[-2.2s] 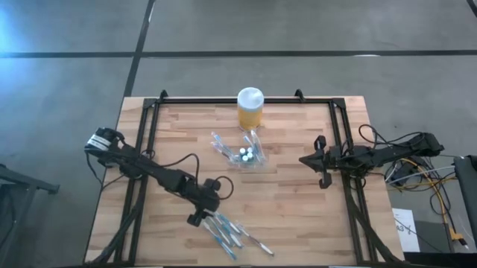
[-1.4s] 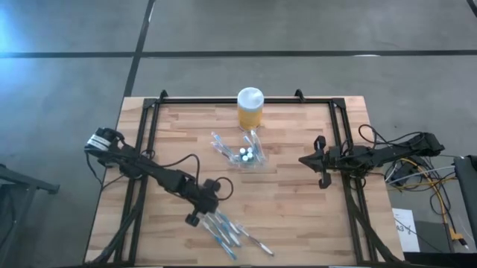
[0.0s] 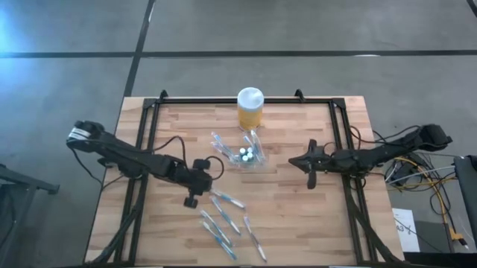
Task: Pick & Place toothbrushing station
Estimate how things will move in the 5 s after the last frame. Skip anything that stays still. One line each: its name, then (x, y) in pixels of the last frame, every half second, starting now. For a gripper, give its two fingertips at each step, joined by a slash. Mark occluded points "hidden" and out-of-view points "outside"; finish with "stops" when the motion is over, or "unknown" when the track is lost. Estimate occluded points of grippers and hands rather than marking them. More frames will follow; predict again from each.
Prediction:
wrapped blue and white toothbrush: (227, 198) (226, 198) (226, 197) (226, 198) (226, 198) (225, 200) (217, 202) (226, 191) (236, 180) (230, 177) (229, 177)
robot's left gripper: (212, 187)/(212, 190) (208, 182)/(205, 189) (190, 169)/(190, 169) (186, 168)/(186, 168) (186, 168)/(186, 168) (186, 168)/(186, 168) (186, 168)/(186, 168) (189, 170)/(189, 171) (205, 167)/(204, 174) (219, 166)/(217, 179) (230, 166)/(230, 179)
robot's right gripper: (288, 161)/(288, 161) (268, 166)/(269, 161) (243, 193)/(243, 186) (234, 206)/(234, 199) (235, 208)/(235, 201) (235, 202)/(235, 202) (228, 202)/(228, 202) (241, 183)/(241, 182) (235, 178)/(235, 177) (230, 178)/(230, 177) (230, 178)/(230, 177)

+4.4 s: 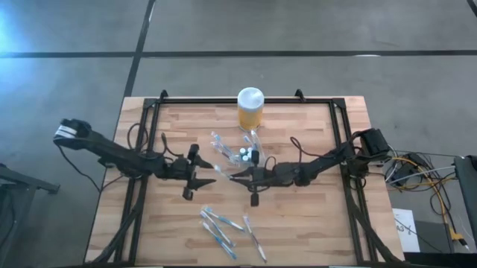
wrapped blue and white toothbrush: (230, 177) (229, 177) (228, 177) (227, 177) (204, 171) (186, 166) (187, 162) (188, 157) (208, 159) (222, 149) (226, 148)
robot's left gripper: (216, 166)/(214, 178) (229, 166)/(229, 179) (229, 174)/(229, 178) (228, 176)/(227, 177) (202, 172)/(202, 173) (187, 166)/(186, 168) (187, 162)/(186, 164) (192, 158)/(192, 160) (213, 160)/(214, 161) (229, 147)/(230, 148) (236, 147)/(236, 148)
robot's right gripper: (230, 178)/(230, 177) (230, 178)/(230, 177) (230, 178)/(230, 177) (230, 183)/(230, 178) (243, 180)/(243, 173) (280, 165)/(280, 165) (293, 162)/(293, 162) stops

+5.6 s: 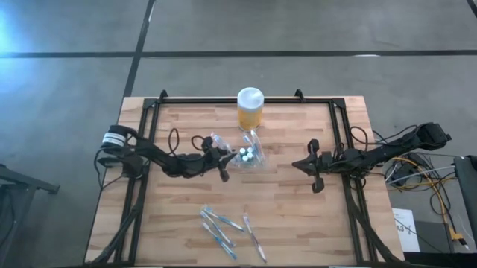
robot's left gripper: (236, 149)/(237, 152) (229, 148)/(232, 155) (220, 150)/(222, 156) (231, 174)/(231, 174) (239, 154)/(239, 154) (228, 144)/(229, 144) (220, 147)/(220, 147) (182, 154)/(182, 154) (174, 155)/(174, 155) (182, 169)/(182, 169) (183, 172)/(183, 172)

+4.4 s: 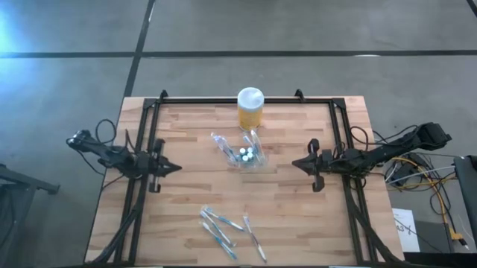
wrapped purple and white toothbrush: (255, 239) (255, 239) (255, 239) (255, 239) (255, 239) (255, 239) (255, 239) hidden (248, 224) (249, 222) (253, 190)
robot's left gripper: (181, 168)/(181, 168) (183, 173)/(183, 173) (183, 172)/(183, 172) (183, 172)/(183, 173) (183, 174)/(183, 174) (183, 180)/(182, 180) stops
robot's right gripper: (292, 163)/(292, 163) (292, 161)/(292, 161) (285, 159)/(285, 159) (272, 187)/(272, 187) (254, 226)/(255, 225) (249, 242)/(256, 235) (250, 242)/(256, 235) (255, 235)/(256, 235) (248, 226)/(248, 225) (248, 216)/(248, 216) (246, 204)/(246, 204)

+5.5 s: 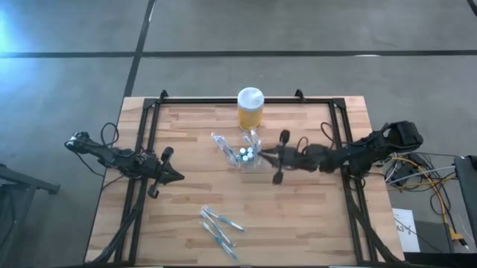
wrapped purple and white toothbrush: (258, 153) (266, 142) (263, 145) stops
robot's left gripper: (184, 178)/(183, 178) (184, 175)/(184, 176) (185, 173)/(185, 174) (185, 173)/(185, 174) (185, 172)/(185, 173) (185, 172)/(185, 173) (185, 172)/(185, 173) (186, 165)/(186, 165) stops
robot's right gripper: (256, 153)/(256, 152) (265, 140)/(265, 140) (261, 143)/(261, 143) (261, 144)/(261, 144) (260, 150)/(261, 148) (260, 151)/(263, 144) (268, 151)/(271, 144) (271, 172)/(271, 170) (272, 180)/(272, 179) (271, 180)/(271, 180) (274, 183)/(274, 183)

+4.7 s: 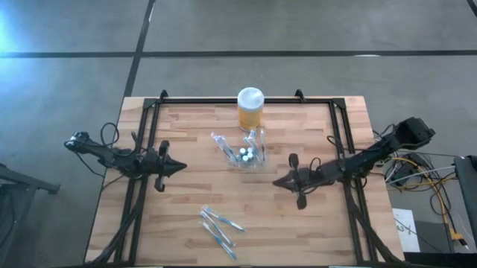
robot's left gripper: (186, 166)/(186, 167) (185, 174)/(185, 174) (184, 176)/(183, 176) (184, 178)/(184, 178) (182, 180)/(182, 180) (183, 181)/(182, 182) (183, 182)/(182, 183) (182, 185)/(181, 186) stops
robot's right gripper: (272, 183)/(272, 183) (274, 183)/(274, 183) (258, 204)/(258, 204) (256, 212)/(256, 212) (249, 215)/(249, 213) (238, 218)/(241, 211) (230, 230)/(233, 223) (231, 225)/(234, 217) (236, 225)/(238, 217) (241, 218)/(241, 218) (237, 220)/(237, 219)

